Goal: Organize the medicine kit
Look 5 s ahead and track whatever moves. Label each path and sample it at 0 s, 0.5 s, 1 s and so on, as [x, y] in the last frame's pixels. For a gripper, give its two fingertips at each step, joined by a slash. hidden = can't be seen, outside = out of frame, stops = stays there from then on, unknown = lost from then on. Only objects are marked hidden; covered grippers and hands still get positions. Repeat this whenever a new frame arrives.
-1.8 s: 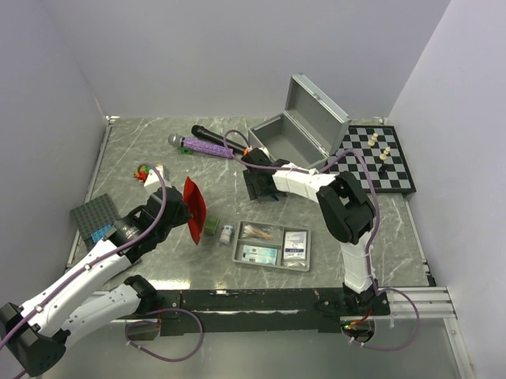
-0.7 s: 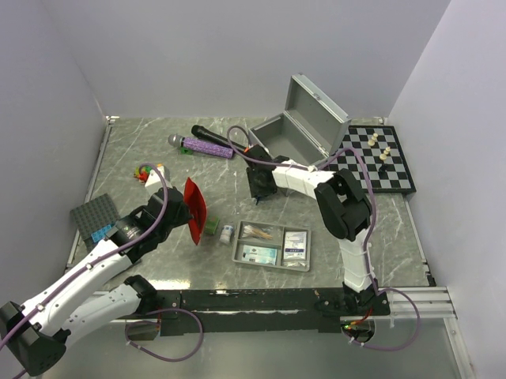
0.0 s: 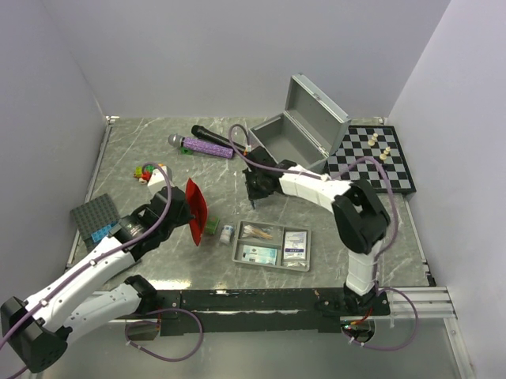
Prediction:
red first aid pouch: [196, 211] [199, 209] [196, 208] [192, 206] [187, 206] [180, 209] [173, 213] [169, 214] [183, 211] [200, 208] [203, 209]
blue tweezers: [251, 199] [214, 200] hidden hidden hidden hidden hidden hidden hidden hidden hidden
white bandage roll: [226, 234] [226, 234] [226, 234] [226, 234] [226, 234] [227, 235] [227, 236] [229, 236] [223, 218] [211, 205] [206, 206]
robot's left gripper: [188, 208]/[188, 208] [192, 205]/[192, 205] [193, 201]/[193, 201] [192, 200]/[192, 200] [173, 204]/[173, 204] [160, 211]/[160, 211] [161, 212]/[161, 212] [161, 212]/[161, 212] [173, 209]/[173, 209] [195, 203]/[195, 203] [196, 203]/[196, 203]
robot's right gripper: [251, 198]/[252, 197] [215, 202]/[216, 202] [205, 209]/[206, 209] [195, 206]/[210, 205] [214, 199]/[229, 194] [217, 227]/[231, 219] [220, 230]/[234, 221] [223, 236]/[233, 230] [220, 217]/[226, 215] [205, 196]/[210, 193] [199, 199]/[206, 196]

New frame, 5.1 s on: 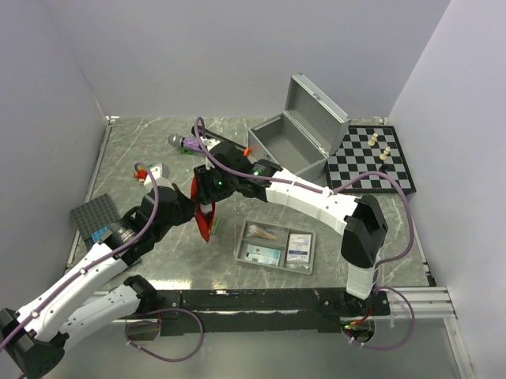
red first aid pouch: [203, 209] [186, 209] [169, 208] [161, 209] [160, 211] [162, 211] [164, 211] [166, 211] [170, 211] [181, 211] [195, 212]
white bandage roll: [206, 207] [189, 209] [172, 212] [164, 214] [163, 215] [165, 215] [167, 215] [168, 215] [172, 215] [183, 216] [197, 217]
small green box: [211, 226] [211, 226] [211, 226] [211, 226] [212, 226] [220, 228] [224, 229] [224, 228] [228, 228] [222, 219] [212, 207]
robot's left gripper: [195, 203]/[195, 203] [194, 204]/[194, 204] [166, 209]/[166, 209] [153, 210]/[153, 210] [153, 211]/[153, 211] [154, 211]/[154, 211] [157, 210]/[157, 210] [158, 210]/[158, 210] [161, 211]/[161, 211] [175, 211]/[175, 211] [189, 210]/[189, 210]
robot's right gripper: [197, 199]/[208, 195] [201, 198]/[216, 192] [213, 206]/[229, 201] [202, 222]/[220, 215] [204, 222]/[220, 216] [216, 223]/[233, 215] [220, 228]/[238, 219] [216, 230]/[232, 222] [219, 226]/[225, 223] [224, 215]/[228, 213] [206, 196]/[210, 194]

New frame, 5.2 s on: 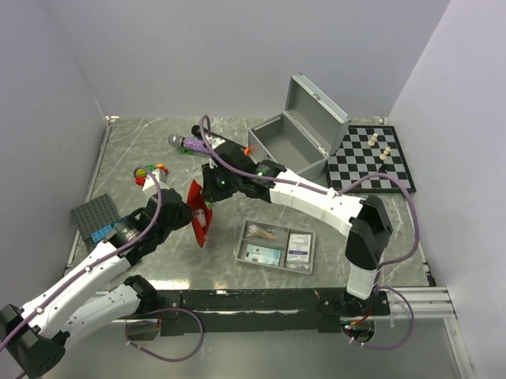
red first aid pouch: [199, 212] [204, 212] [207, 215] [209, 211] [202, 202] [206, 214] [215, 216] [218, 214] [218, 216] [220, 218] [220, 220]
white bandage roll: [201, 217] [205, 216] hidden hidden hidden hidden hidden hidden hidden [222, 221] [221, 222]
small green box: [209, 203] [209, 209] [208, 216] [210, 216] [203, 207] [209, 217] hidden hidden hidden hidden hidden
robot's left gripper: [191, 208]/[191, 208] [196, 206]/[196, 206] [195, 206]/[195, 206] [203, 209]/[203, 209] [197, 205]/[197, 205] [200, 198]/[200, 198] [211, 203]/[211, 203] [217, 200]/[217, 200] [219, 200]/[219, 200] [214, 204]/[214, 204] [214, 206]/[214, 206]
robot's right gripper: [204, 196]/[207, 195] [199, 200]/[209, 197] [202, 198]/[216, 194] [220, 200]/[237, 193] [231, 207]/[248, 200] [229, 204]/[246, 197] [224, 215]/[234, 208] [216, 219]/[231, 209] [217, 219]/[225, 212] [226, 207]/[234, 201] [231, 206]/[240, 199]

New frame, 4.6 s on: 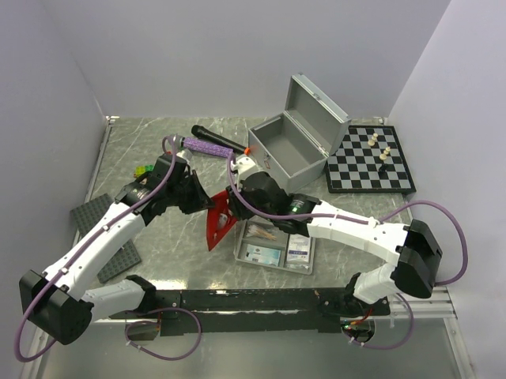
red first aid pouch: [221, 219] [219, 221] [222, 222] [224, 221] [224, 224] [224, 228] [225, 228] [226, 230] [222, 226] stops
white bandage roll: [222, 221] [221, 223] [223, 224] [226, 224] [226, 226] [225, 229] [224, 231] [225, 233] hidden hidden hidden
small green box: hidden [229, 214] [232, 214] [234, 212] [233, 214] [233, 219] [234, 222] [236, 225] hidden hidden hidden
robot's left gripper: [214, 205]/[214, 205] [215, 206]/[215, 206] [218, 208]/[218, 208] [221, 207]/[221, 207] [222, 209]/[222, 209] [222, 212]/[222, 212] [221, 217]/[221, 217] [224, 221]/[224, 221] [207, 212]/[215, 209] [198, 216]/[206, 209] [203, 213]/[204, 213]
robot's right gripper: [229, 205]/[238, 199] [228, 209]/[244, 198] [237, 201]/[251, 191] [238, 211]/[245, 205] [233, 217]/[243, 209] [236, 218]/[241, 212] [236, 207]/[252, 190] [248, 212]/[265, 199] [249, 213]/[266, 202] [248, 214]/[265, 203] [244, 219]/[260, 208]

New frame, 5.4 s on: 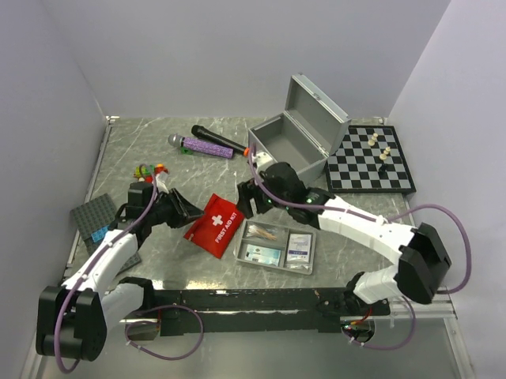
red first aid pouch: [216, 225] [216, 225] [216, 225] [216, 225] [209, 216] [202, 199] [214, 205] stops
robot's left gripper: [200, 216]/[203, 213] [180, 239]/[188, 226] [182, 243]/[189, 229] [187, 238]/[189, 234] [185, 224]/[185, 224] [202, 193]/[202, 193] [214, 197]/[214, 197] [213, 192]/[213, 192] stops
robot's right gripper: [237, 206]/[255, 196] [219, 204]/[237, 194] [220, 206]/[238, 197] [224, 212]/[241, 204] [226, 208]/[243, 199] [209, 221]/[226, 206] [217, 212]/[234, 200] [218, 212]/[230, 203] [215, 205]/[225, 199] [219, 201]/[220, 200] [216, 204]/[222, 200]

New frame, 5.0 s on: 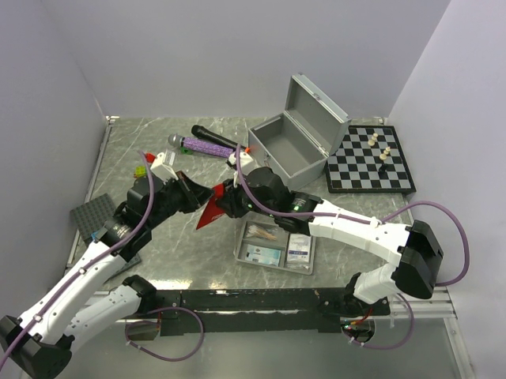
red first aid pouch: [215, 205] [217, 201] [215, 202] [216, 202] [222, 201] [231, 199] [211, 197] [240, 214] [244, 220] [251, 201] [259, 176]
robot's left gripper: [213, 191]/[213, 191] [215, 188]/[215, 188] [216, 189]/[216, 189] [216, 189]/[216, 189] [216, 190]/[216, 190] [214, 191]/[214, 191] [207, 192]/[207, 192] [227, 211]/[227, 211] [229, 206]/[229, 206] [227, 190]/[230, 200] [165, 150]/[194, 151]
robot's right gripper: [217, 203]/[221, 200] [213, 207]/[225, 199] [214, 201]/[221, 196] [217, 198]/[217, 198] [223, 199]/[223, 199] [250, 186]/[250, 186] [255, 181]/[275, 175] [267, 195]/[284, 178] [259, 227]/[271, 204] [266, 216]/[266, 216] [289, 158]/[290, 158]

